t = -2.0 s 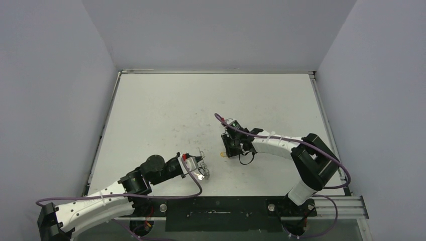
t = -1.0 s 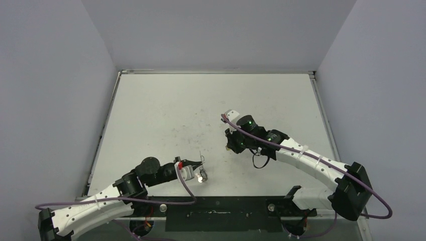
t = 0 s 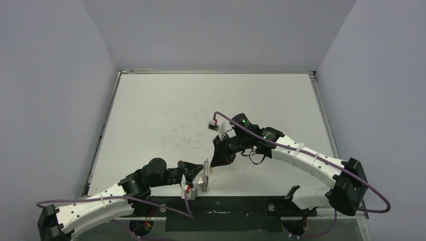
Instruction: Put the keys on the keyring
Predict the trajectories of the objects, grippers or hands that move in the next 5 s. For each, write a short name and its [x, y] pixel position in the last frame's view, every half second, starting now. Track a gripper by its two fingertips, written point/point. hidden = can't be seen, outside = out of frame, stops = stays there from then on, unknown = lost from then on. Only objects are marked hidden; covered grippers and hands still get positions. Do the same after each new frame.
key with yellow tag: [211, 169] [205, 174] [204, 174] [204, 174] [207, 175] [210, 175] [212, 176] [209, 175] [206, 175] stops
robot's right gripper: [211, 165]/[212, 164] [206, 171]/[206, 170] [204, 170]/[205, 170] [205, 169]/[206, 169] [207, 169]/[208, 169] [208, 170]/[209, 170] [212, 172]/[213, 172] [211, 173]/[212, 172] stops

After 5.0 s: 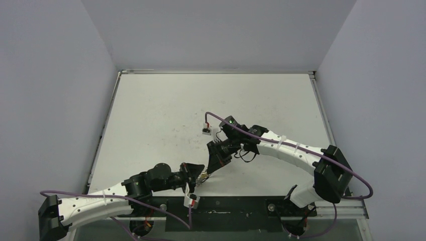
key with yellow tag: [206, 176] [210, 175] [223, 168] [230, 164] [232, 162] stops
large metal keyring: [202, 178] [202, 176] [206, 174] [209, 169] [211, 166] [210, 164] [210, 162] [212, 158] [214, 154] [218, 153] [220, 156]
key with black tag: [199, 184] [199, 184] hidden hidden [212, 172] [214, 173] [216, 174] [216, 173] [215, 172] [219, 171] [222, 170]
robot's left gripper: [204, 166]/[204, 167] [204, 166]/[204, 168] [205, 164]/[205, 166] [208, 160]/[208, 162] [209, 158]/[210, 159] [211, 152]/[211, 154] [209, 151]/[210, 152] [209, 149]/[210, 150] [214, 138]/[215, 139] [220, 136]/[220, 137] [215, 133]/[221, 141]
robot's right gripper: [208, 172]/[209, 172] [211, 171]/[211, 171] [226, 160]/[227, 160] [233, 161]/[235, 160] [232, 152]/[244, 148] [220, 142]/[228, 142] [217, 147]/[226, 146] [220, 156]/[226, 155] [224, 156]/[231, 155] [228, 154]/[235, 154] [227, 152]/[236, 152]

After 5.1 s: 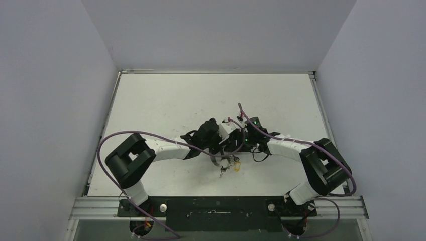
large metal keyring: [221, 156] [212, 156] [200, 164] [201, 164] [202, 162] [202, 163] stops
key with black tag: [223, 170] [218, 175] [207, 182] [207, 182] [207, 182] [206, 183] [204, 186] stops
robot's left gripper: [211, 130]/[220, 143] [191, 129]/[208, 136] [186, 143]/[201, 146] [186, 161]/[194, 161] [198, 147]/[202, 148] [203, 141]/[207, 143] [199, 152]/[204, 154] [206, 152]/[211, 154] [210, 153]/[212, 154] [210, 153]/[214, 154] [211, 156]/[212, 157]
robot's right gripper: [225, 150]/[234, 149] [212, 156]/[219, 155] [206, 149]/[215, 148] [216, 152]/[221, 151] [213, 147]/[215, 146] [211, 160]/[212, 160] [214, 158]/[215, 157] [218, 159]/[219, 159] [213, 158]/[214, 157] stops

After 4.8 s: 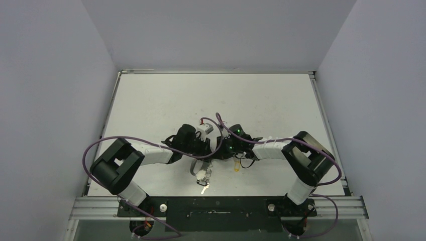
key with black tag: [204, 186] [204, 185] [200, 185] [198, 184] [197, 184] [193, 184] stops
robot's left gripper: [211, 155]/[213, 156] [210, 154]/[211, 155] [208, 154]/[209, 155] [208, 158]/[208, 159] [208, 159]/[209, 160] [210, 161]/[210, 162] [209, 162]/[209, 164] [208, 164]/[208, 165] [210, 162]/[210, 164] stops
robot's right gripper: [213, 157]/[214, 157] [218, 154]/[223, 152] [218, 157]/[223, 148] [214, 161]/[215, 152] [212, 166]/[212, 159] [211, 164]/[211, 157] [211, 163]/[211, 158] [210, 165]/[209, 161] [210, 165]/[209, 158] stops

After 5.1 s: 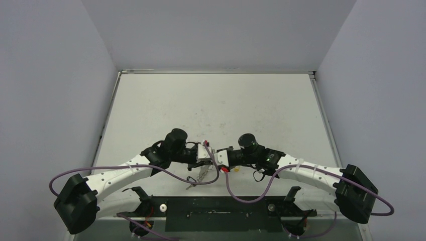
key with black tag: [191, 182] [191, 182] [191, 182] [190, 182] [190, 182] [190, 182] [190, 182] [193, 184] [196, 185] [200, 185] [212, 183]
robot's right gripper: [211, 164]/[210, 158] [217, 155]/[217, 147] [218, 165]/[217, 158] [216, 167]/[214, 160] [211, 168]/[209, 162] [211, 170]/[209, 164] [210, 167]/[209, 164] [217, 165]/[216, 157] [221, 166]/[219, 155] [214, 166]/[213, 161] [212, 162]/[212, 161]

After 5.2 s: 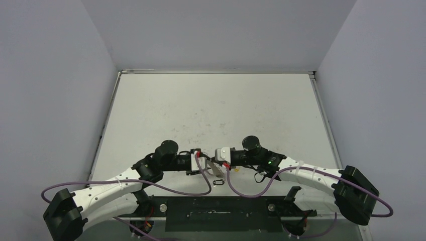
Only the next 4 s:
large metal keyring: [214, 168] [209, 166] [208, 166] [207, 164] [206, 161] [204, 156] [202, 150] [199, 144] [197, 140]
key with black tag: [218, 182] [214, 184] [209, 185] [207, 184] [205, 180] [205, 174] [205, 168] [207, 163] [206, 159]
robot's left gripper: [210, 159]/[211, 167] [206, 160]/[207, 166] [207, 159]/[208, 161] [205, 158]/[206, 160] [205, 158]/[205, 160] [204, 151]/[205, 153] [200, 139]/[201, 141] [199, 136]/[200, 137] [199, 137]/[199, 138]
robot's right gripper: [211, 160]/[211, 159] [209, 162]/[209, 160] [208, 160]/[208, 158] [210, 165]/[210, 157] [212, 162]/[211, 153] [212, 150]/[224, 131] [210, 130]/[226, 126] [203, 133]/[211, 134] [201, 136]/[203, 137]

